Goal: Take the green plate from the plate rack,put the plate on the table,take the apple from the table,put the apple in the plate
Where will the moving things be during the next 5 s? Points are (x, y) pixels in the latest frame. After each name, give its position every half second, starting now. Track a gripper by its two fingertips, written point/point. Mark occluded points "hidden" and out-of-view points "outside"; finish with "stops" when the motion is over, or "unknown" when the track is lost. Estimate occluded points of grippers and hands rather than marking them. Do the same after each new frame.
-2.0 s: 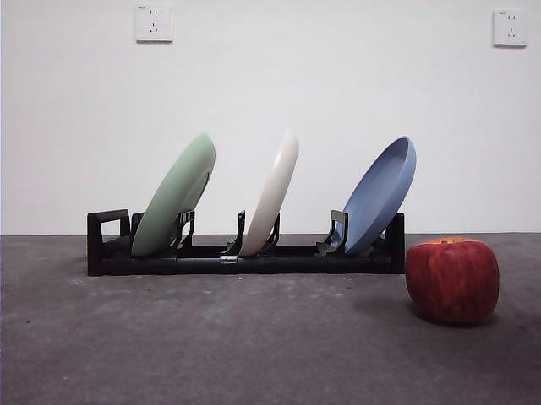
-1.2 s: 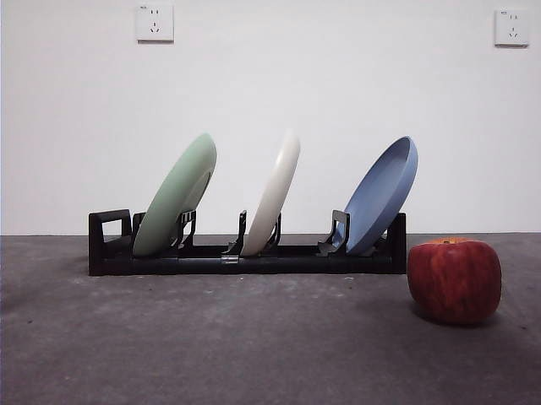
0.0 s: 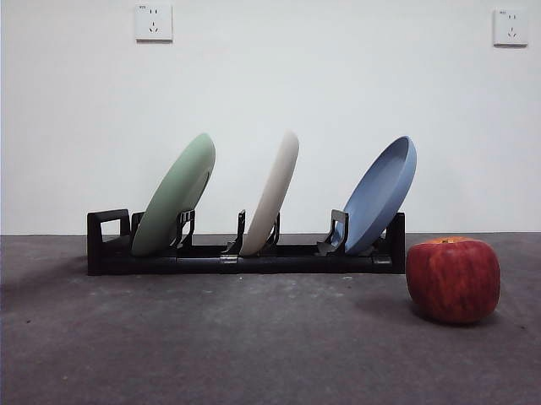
green plate: (173, 195) (173, 195) (173, 195) (174, 194) (176, 192) (183, 127) (192, 10) hidden hidden (106, 126) (229, 246)
left gripper: outside outside (143, 71)/(194, 45) (179, 134)/(222, 122) (199, 138)/(214, 135) (207, 140)/(211, 140) outside outside outside (165, 56)/(171, 59) (304, 216)/(310, 223)
right gripper: outside (384, 0)/(447, 9) (371, 0)/(434, 17) (373, 0)/(437, 18) (373, 0)/(437, 18) (373, 0)/(437, 18) (378, 0)/(444, 20) (385, 0)/(454, 23) stops

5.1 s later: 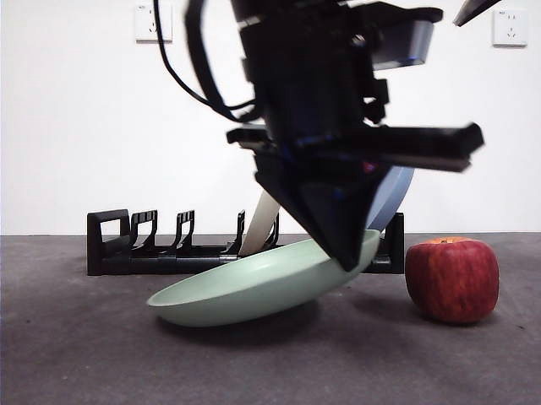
green plate: (264, 280) (262, 304) stops
red apple: (452, 280) (452, 280) (452, 280) (452, 280) (452, 280) (452, 280) (452, 280) (458, 281) (457, 242) (347, 155) (290, 177)
left gripper: (344, 262)/(350, 270) (332, 323)/(340, 333) (287, 317)/(325, 344) outside outside outside outside outside outside outside outside
right gripper: (387, 0)/(456, 24) (387, 0)/(457, 24) (398, 0)/(472, 30) (416, 23)/(500, 58) (420, 102)/(513, 122) (416, 191)/(512, 190) (403, 240)/(498, 234) (422, 270)/(502, 259) (423, 232)/(494, 217) (319, 133)/(385, 151) (261, 156)/(327, 172)

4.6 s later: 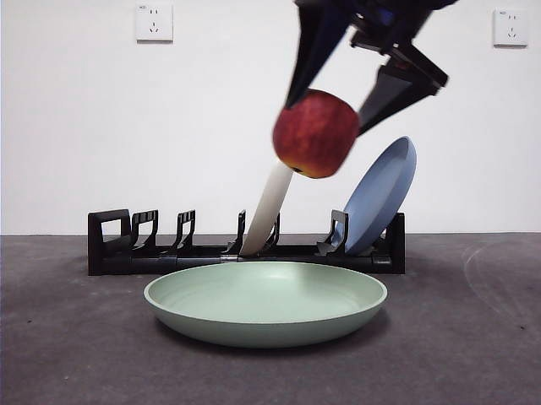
red apple: (315, 133) (283, 190) (265, 242) (269, 269) (265, 269) (258, 270) stops
right gripper: (288, 107)/(353, 136) (253, 170)/(320, 182) (233, 228)/(301, 225) (237, 256)/(305, 249) (233, 261)/(313, 258) (245, 183)/(337, 199) (270, 28)/(362, 70) outside outside outside outside

